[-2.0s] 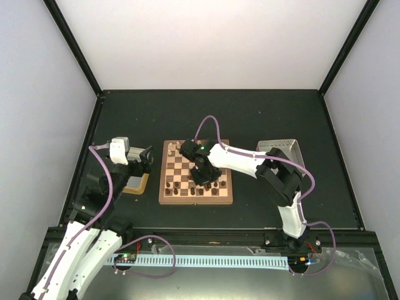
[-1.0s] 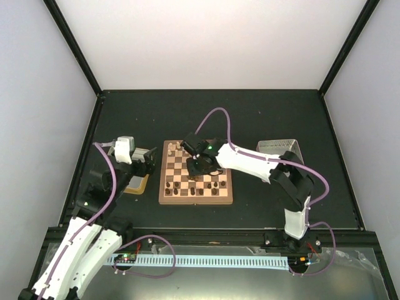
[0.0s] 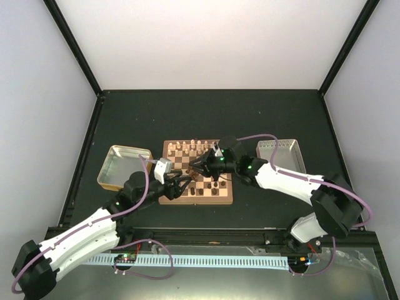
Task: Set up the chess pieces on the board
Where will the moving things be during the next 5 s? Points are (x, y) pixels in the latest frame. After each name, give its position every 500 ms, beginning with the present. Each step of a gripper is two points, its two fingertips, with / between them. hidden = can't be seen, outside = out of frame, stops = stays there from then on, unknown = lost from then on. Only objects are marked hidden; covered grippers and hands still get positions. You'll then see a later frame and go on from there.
dark brown chess rook: (189, 169) (191, 169) (191, 167) (193, 166) hidden hidden hidden hidden hidden (224, 191) (224, 191)
left gripper: (182, 171)/(191, 179) (186, 168)/(193, 173) (190, 167)/(193, 170) (193, 166)/(194, 168) (208, 178)/(205, 181) (224, 190)/(221, 193) (226, 190)/(222, 193) (227, 189)/(222, 192) (228, 188)/(221, 192) (220, 171)/(213, 176) (200, 161)/(197, 170)
right gripper: (189, 163)/(190, 167) (189, 163)/(191, 166) (190, 162)/(192, 167) (200, 159)/(203, 169) (244, 150)/(246, 161) (267, 156)/(264, 168) (269, 156)/(265, 169) (268, 156)/(264, 169) (266, 156)/(263, 169) (257, 157)/(254, 170) (240, 156)/(238, 170)

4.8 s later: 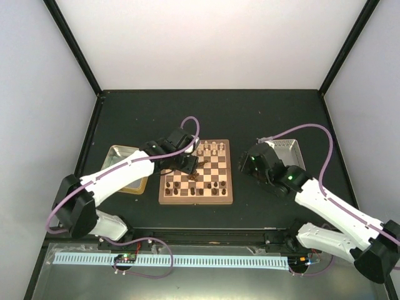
dark brown chess pawn: (204, 163) (204, 163) hidden hidden (211, 157) (211, 160) (210, 163) hidden hidden hidden hidden
left gripper: (198, 163)/(196, 171) (205, 159)/(201, 167) (206, 160)/(203, 165) (207, 159)/(205, 163) (209, 158)/(207, 162) (210, 160)/(209, 165) (210, 164)/(210, 168) (204, 161)/(203, 166) (191, 154)/(189, 159) (179, 146)/(176, 152) (169, 143)/(166, 150)
right gripper: (242, 156)/(240, 169) (236, 157)/(234, 171) (236, 157)/(234, 171) (237, 156)/(235, 171) (228, 156)/(228, 165) (215, 157)/(217, 161) (211, 160)/(212, 163) (209, 160)/(211, 164) (210, 159)/(212, 164) (211, 158)/(212, 164) (200, 182)/(203, 182)

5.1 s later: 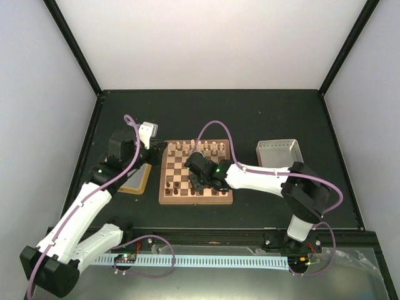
dark brown chess bishop: hidden hidden hidden hidden (173, 142) (174, 141) (178, 142) (181, 151) (183, 153) (182, 145) (181, 141)
left gripper: (168, 143)/(165, 150) (168, 142)/(164, 149) (168, 142)/(165, 149) (170, 141)/(167, 147) (174, 135)/(171, 141) (174, 136)/(172, 140) (177, 137)/(175, 141) (181, 146)/(180, 149) (183, 147)/(182, 150) (182, 139)/(182, 142) (181, 135)/(181, 138)
right gripper: (198, 186)/(202, 185) (198, 187)/(202, 186) (197, 186)/(202, 185) (192, 178)/(197, 179) (181, 159)/(184, 164) (176, 149)/(180, 150) (176, 147)/(180, 144) (179, 156)/(182, 153) (185, 156)/(188, 152) (185, 147)/(187, 144) (182, 143)/(183, 141)

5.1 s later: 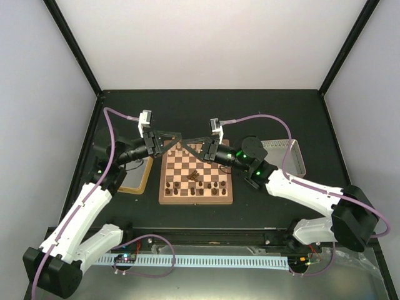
dark brown chess bishop: (181, 141) (187, 145) hidden hidden hidden hidden hidden (184, 192) stops
left gripper: (181, 134)/(181, 138) (175, 140)/(175, 144) (161, 143)/(161, 150) (143, 144)/(145, 157) (140, 144)/(143, 157) (140, 144)/(143, 157) (140, 144)/(143, 157) (141, 144)/(143, 158) (147, 146)/(148, 159) (151, 147)/(151, 160) (154, 148)/(153, 161)
right gripper: (182, 143)/(183, 141) (189, 148)/(190, 145) (188, 161)/(191, 160) (183, 177)/(188, 179) (176, 190)/(181, 190) (179, 192)/(184, 191) (178, 193)/(184, 191) (176, 188)/(184, 187) (194, 170)/(200, 173) (192, 172)/(198, 174) (190, 174)/(196, 176)

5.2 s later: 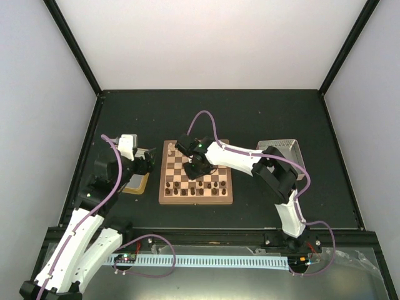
left gripper: (156, 149)/(154, 161) (156, 149)/(154, 161) (168, 154)/(167, 162) (179, 159)/(179, 163) (183, 158)/(182, 163) (185, 158)/(184, 162) (186, 159)/(185, 162) stops
right gripper: (189, 175)/(196, 177) (190, 175)/(194, 177) (188, 169)/(191, 168) (186, 164)/(188, 161) (183, 166)/(186, 162) (181, 169)/(184, 163) (180, 170)/(184, 164) (181, 170)/(185, 165) (185, 172)/(189, 166) (190, 171)/(193, 165) (189, 166)/(192, 158)

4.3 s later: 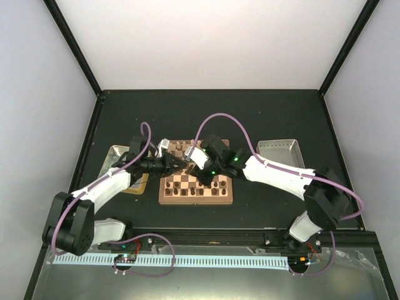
small dark brown chess piece: hidden hidden (185, 164) (183, 163) (181, 162) (181, 162) hidden hidden (192, 155) (197, 159) hidden
left gripper: (188, 163)/(186, 166) (188, 160)/(187, 164) (189, 158)/(188, 161) (188, 156)/(186, 160) (187, 154)/(185, 159) (187, 154)/(185, 159) (187, 154)/(185, 159) (187, 154)/(186, 159) (188, 153)/(187, 161) (182, 159)/(181, 165) (172, 163)/(172, 166)
right gripper: (190, 173)/(194, 167) (189, 168)/(192, 160) (189, 163)/(191, 153) (187, 165)/(188, 155) (184, 164)/(186, 153) (181, 162)/(183, 153) (182, 160)/(184, 154) (184, 158)/(184, 155) (188, 157)/(189, 153) (197, 160)/(199, 157) (200, 166)/(202, 164)

